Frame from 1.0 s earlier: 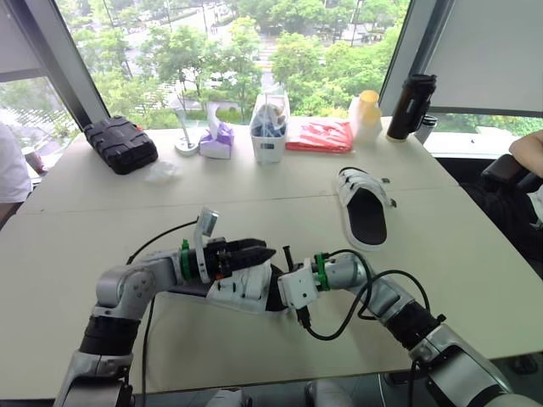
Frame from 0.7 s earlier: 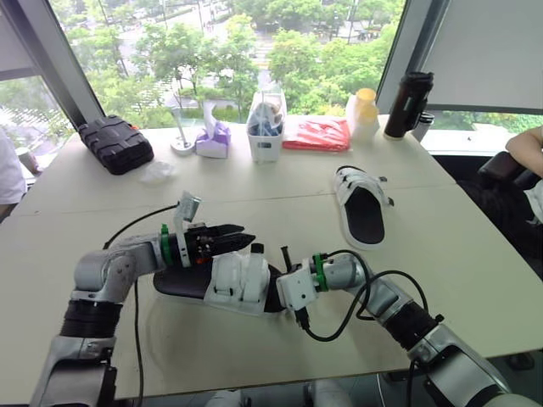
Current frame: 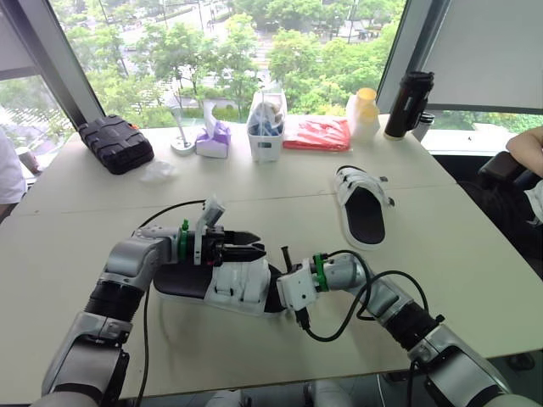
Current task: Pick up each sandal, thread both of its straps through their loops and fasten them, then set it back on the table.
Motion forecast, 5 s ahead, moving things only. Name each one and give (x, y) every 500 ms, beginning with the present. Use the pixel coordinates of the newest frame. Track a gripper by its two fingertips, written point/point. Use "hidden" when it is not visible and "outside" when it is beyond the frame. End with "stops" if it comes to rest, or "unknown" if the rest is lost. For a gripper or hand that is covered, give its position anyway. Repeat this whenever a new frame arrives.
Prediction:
white sandal with black insole: (221, 284) (221, 284) (223, 281) (225, 278) (227, 278) (227, 278) (227, 279) (227, 280) (227, 279) (229, 279) (233, 260)
left gripper: (260, 238)/(266, 253) (260, 235)/(261, 242) (260, 230)/(261, 235) (262, 228)/(262, 233) (263, 238)/(263, 245) (253, 239)/(256, 253) (226, 241)/(231, 253) (199, 243)/(205, 253) (218, 269)/(216, 273) (255, 272)/(248, 276) (260, 244)/(257, 247)
right gripper: (264, 282)/(265, 287) (264, 282)/(265, 287) (265, 279)/(266, 284) (267, 276)/(268, 282) (268, 277)/(269, 282) (268, 277)/(269, 282) (271, 277)/(272, 283) (274, 276)/(276, 283) (288, 273)/(286, 278) (305, 247)/(305, 251) (305, 245)/(305, 250)

